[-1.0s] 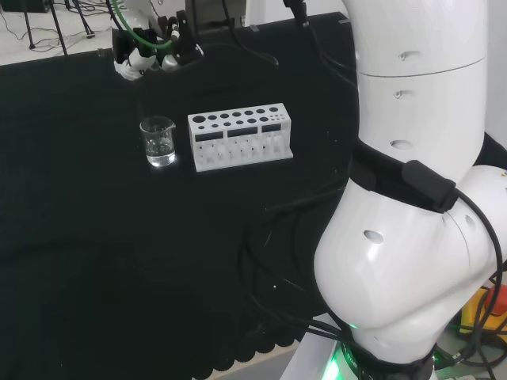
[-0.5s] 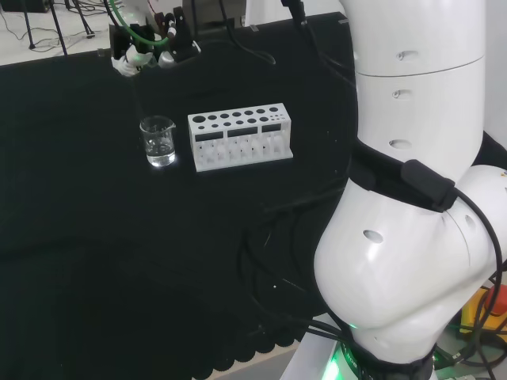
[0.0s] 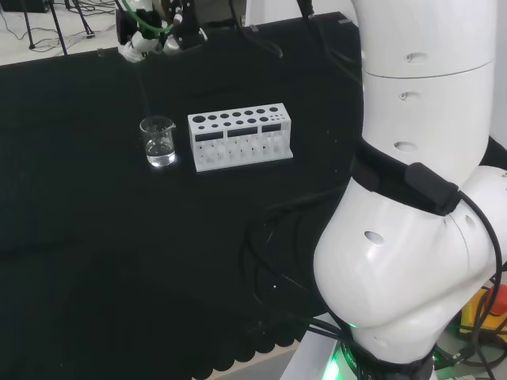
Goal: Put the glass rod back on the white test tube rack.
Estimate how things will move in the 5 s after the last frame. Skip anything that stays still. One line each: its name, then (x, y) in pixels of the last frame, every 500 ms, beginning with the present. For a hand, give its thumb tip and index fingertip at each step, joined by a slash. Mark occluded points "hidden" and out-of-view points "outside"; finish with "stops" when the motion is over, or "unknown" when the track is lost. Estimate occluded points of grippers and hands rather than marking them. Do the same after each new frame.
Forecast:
clear glass rod: (144, 92) (161, 67) (196, 46) (251, 37) (265, 42) (273, 50) (272, 62) (272, 74) (273, 85) (277, 92) (278, 94)
five-fingered robot hand: (136, 59)/(127, 53) (154, 36)/(147, 29) (190, 16)/(185, 9) (249, 9)/(247, 2) (265, 14)/(262, 6) (272, 18)/(269, 11) (271, 30)/(268, 23) (270, 42)/(266, 34) (272, 55)/(268, 47) (277, 60)/(273, 52) (279, 63)/(274, 55)

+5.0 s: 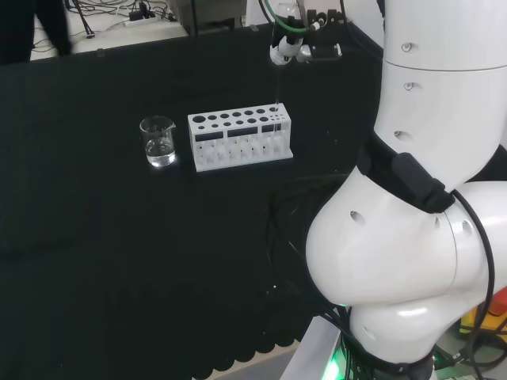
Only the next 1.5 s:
five-fingered robot hand: (279, 63)/(274, 55) (279, 67)/(273, 59) (284, 70)/(269, 48) (289, 61)/(274, 39)

